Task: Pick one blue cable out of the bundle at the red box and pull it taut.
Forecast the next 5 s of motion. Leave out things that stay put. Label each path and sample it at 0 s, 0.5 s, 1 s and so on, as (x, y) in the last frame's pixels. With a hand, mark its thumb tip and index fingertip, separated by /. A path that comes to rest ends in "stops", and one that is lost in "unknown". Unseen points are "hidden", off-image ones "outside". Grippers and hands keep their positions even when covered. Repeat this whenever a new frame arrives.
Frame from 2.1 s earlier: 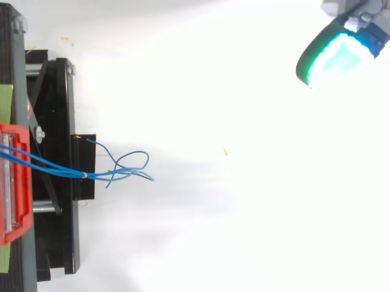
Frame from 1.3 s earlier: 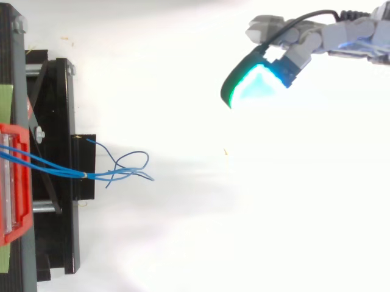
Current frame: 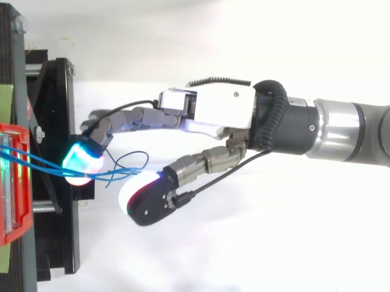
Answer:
blue cable: (85, 176) (85, 176) (86, 176) (87, 178) (87, 187) (88, 197) (90, 196) (91, 197) (98, 208) (100, 205) (102, 204)
blue cable: (94, 175) (94, 175) (94, 175) (94, 178) (93, 187) (92, 196) (92, 196) (93, 197) (99, 205) (104, 201) (109, 198)
blue cable: (90, 176) (90, 176) (90, 177) (90, 179) (89, 188) (89, 197) (90, 196) (90, 197) (97, 207) (101, 205) (104, 203)
five-fingered robot hand: (128, 213)/(73, 181) (118, 219)/(72, 188) (108, 223)/(72, 194) (95, 219)/(74, 196) (91, 226)/(69, 203) (87, 233)/(63, 210) (85, 234)/(67, 214) (91, 235)/(75, 216) (115, 245)/(104, 227) (123, 251)/(110, 229) (128, 254)/(116, 231)

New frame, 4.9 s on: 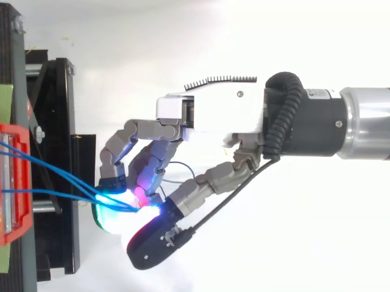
blue cable: (108, 198) (110, 195) (109, 197) (109, 197) (110, 196) (110, 196) (110, 196) (110, 196) (108, 190) (108, 196) (108, 189)
blue cable: (104, 204) (105, 201) (105, 200) (106, 199) (106, 201) (106, 200) (107, 199) (108, 197) (107, 193) (108, 197) (107, 191)
five-fingered robot hand: (129, 255)/(116, 231) (122, 246)/(116, 230) (122, 248)/(117, 229) (117, 240)/(116, 227) (128, 247)/(118, 226) (126, 248)/(117, 227) (126, 249)/(117, 227) (130, 252)/(120, 226) (113, 232)/(119, 225) (116, 237)/(121, 225) (118, 240)/(117, 221)

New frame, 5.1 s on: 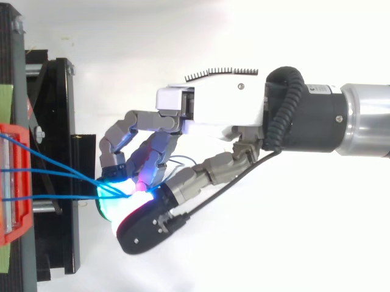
blue cable: (107, 198) (107, 195) (108, 187) (105, 183) (106, 184) (105, 184) (103, 184) (104, 177) (106, 168) (108, 158) (110, 147)
blue cable: (108, 187) (105, 180) (106, 180) (104, 176) (103, 178) (102, 174) (101, 168) (102, 166) (105, 164) (106, 165) (104, 176)
blue cable: (107, 189) (105, 183) (106, 182) (104, 180) (103, 180) (102, 175) (101, 168) (104, 163) (109, 159) (113, 155) (116, 158)
five-fingered robot hand: (118, 240)/(116, 220) (104, 215)/(114, 217) (107, 217)/(113, 208) (110, 229)/(110, 207) (100, 216)/(108, 205) (96, 207)/(107, 205) (93, 201)/(107, 204) (94, 196)/(108, 197) (95, 192)/(109, 187) (96, 188)/(109, 178) (100, 189)/(108, 170)

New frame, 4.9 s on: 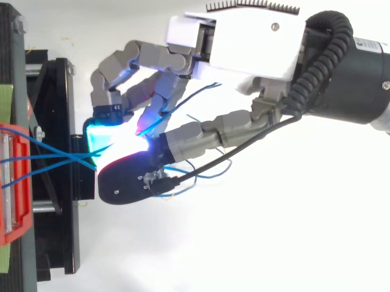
blue cable: (110, 147) (110, 147) (110, 150) (111, 150) (113, 150) (113, 149) (113, 151) (113, 151) (113, 152) (114, 153) (119, 156)
blue cable: (105, 175) (102, 182) (98, 189) (99, 195) (100, 201) (99, 203) (100, 206) (100, 208) (100, 208) (98, 207) (98, 198)
blue cable: (116, 156) (116, 165) (76, 216) (70, 232) (73, 240) stops
five-fingered robot hand: (99, 187)/(107, 170) (107, 193)/(113, 167) (117, 202)/(113, 170) (115, 196)/(115, 171) (108, 187)/(117, 171) (100, 174)/(113, 169) (99, 173)/(113, 169) (103, 183)/(114, 170) (102, 179)/(114, 170) (104, 181)/(117, 171) (113, 181)/(125, 173)

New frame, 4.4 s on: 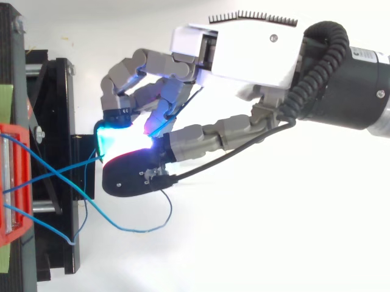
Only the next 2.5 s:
blue cable: (113, 152) (118, 156) (123, 159) (133, 161) (162, 159) (180, 168)
blue cable: (98, 209) (98, 200) (98, 192) (97, 182) (95, 170) (86, 208)
blue cable: (74, 241) (73, 241) (72, 240) (73, 240) (84, 238) (83, 228)
five-fingered robot hand: (102, 181)/(116, 170) (112, 181)/(124, 172) (121, 181)/(131, 174) (140, 179)/(149, 173) (200, 166)/(208, 160) (226, 158)/(230, 154)

